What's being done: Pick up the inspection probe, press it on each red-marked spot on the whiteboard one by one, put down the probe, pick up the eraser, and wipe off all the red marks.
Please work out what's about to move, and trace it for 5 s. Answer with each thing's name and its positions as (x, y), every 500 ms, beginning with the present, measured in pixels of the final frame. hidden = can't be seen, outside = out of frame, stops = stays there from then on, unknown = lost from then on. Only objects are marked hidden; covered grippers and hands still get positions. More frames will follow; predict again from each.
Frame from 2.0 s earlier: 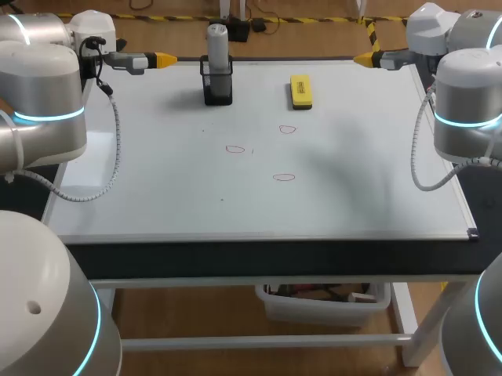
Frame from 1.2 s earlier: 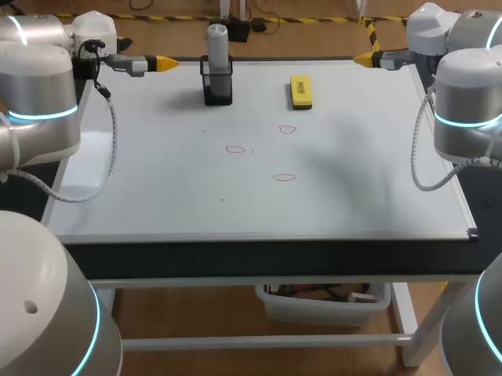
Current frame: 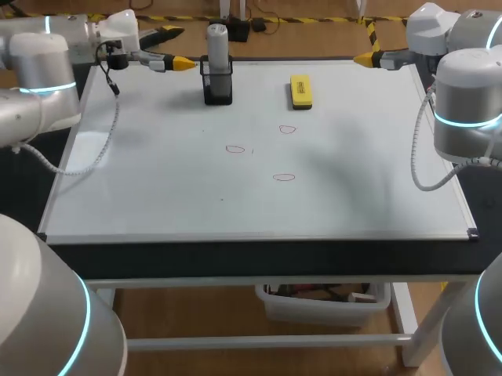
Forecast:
gray cylindrical inspection probe: (219, 60) (219, 60) (219, 60) (219, 60) (219, 60) (219, 59) (219, 55) (214, 44) (208, 33) (190, 36) (169, 44)
robot's left gripper: (188, 45) (206, 45) (219, 45) (227, 43) (231, 42) (231, 42) (228, 40) (224, 30) (219, 13) outside (176, 10)

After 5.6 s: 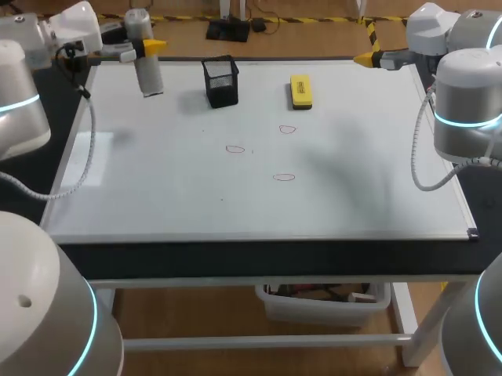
gray cylindrical inspection probe: (144, 52) (139, 64) (137, 68) stops
robot's left gripper: (152, 34) (147, 47) stops
robot's right gripper: (380, 41) (380, 41) (380, 51) (361, 66) (339, 70) (337, 68) (310, 72) (306, 84) (307, 87) stops

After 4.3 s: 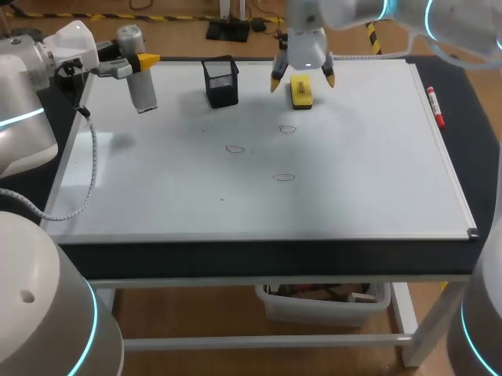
gray cylindrical inspection probe: (137, 68) (137, 68) (137, 68) (137, 68) (137, 68) (137, 68) (137, 68) (138, 68) (156, 71) (195, 77) (220, 85)
yellow whiteboard eraser: (301, 92) (301, 92) (301, 92) (305, 91) (325, 89) (353, 89) (370, 93) (381, 96) stops
robot's left gripper: (144, 48) (144, 48) (144, 48) (144, 48) (144, 48) (144, 48) (144, 48) (144, 48) (160, 49) (211, 59) (231, 70)
robot's right gripper: (303, 88) (305, 89) (304, 91) (304, 92) (322, 89) (356, 92) (379, 96) stops

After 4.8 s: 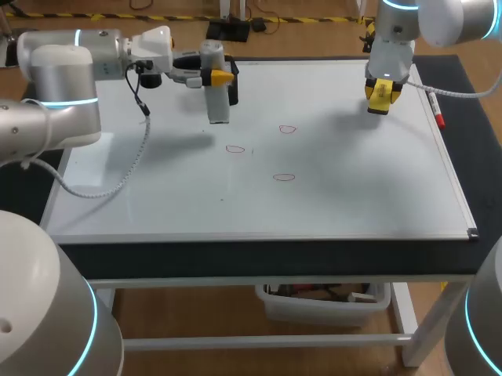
gray cylindrical inspection probe: (216, 81) (226, 91) (230, 99) (230, 107) (230, 109) (230, 108) (215, 97) (196, 83) (171, 76) (153, 77) (147, 80)
robot's left gripper: (226, 64) (238, 77) (242, 84) (241, 91) (242, 93) (241, 93) (234, 80) (211, 64) (179, 57) (161, 59) (155, 62)

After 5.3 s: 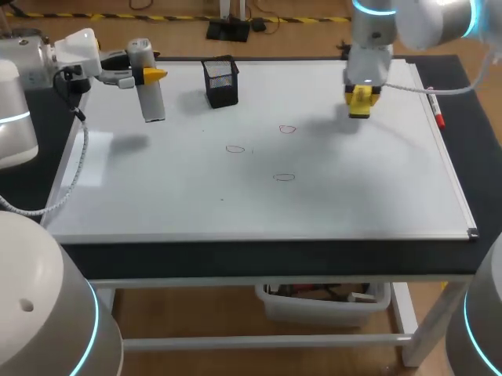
yellow whiteboard eraser: (361, 100) (312, 119) (266, 135) (239, 144) (233, 148) (241, 148) (247, 146) (249, 140) (235, 144) (224, 149) (237, 147)
robot's right gripper: (360, 101) (307, 116) (264, 134) (238, 143) (230, 150) (235, 152) (251, 147) (256, 141) (228, 143) (223, 149) (236, 147)

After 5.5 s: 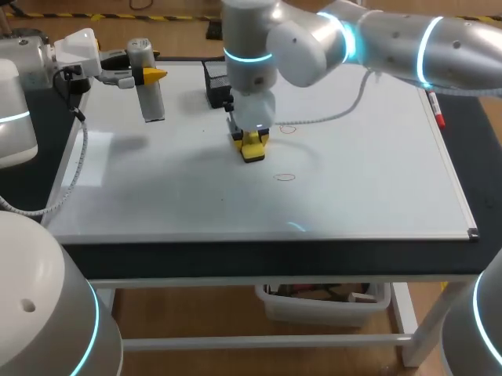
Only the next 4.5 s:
gray cylindrical inspection probe: (147, 80) (147, 80) (147, 80) (147, 80) (147, 80) (147, 80) (147, 80) (162, 78) (181, 76) (215, 75)
yellow whiteboard eraser: (251, 144) (262, 131) (272, 120) (279, 112) (292, 99) (311, 92) (331, 90) (336, 90) stops
robot's left gripper: (155, 62) (155, 62) (155, 62) (155, 62) (155, 62) (155, 62) (155, 62) (155, 62) (176, 53) (225, 57)
robot's right gripper: (251, 145) (260, 135) (275, 122) (279, 121) (293, 97) (311, 91) (332, 91) (339, 92) stops

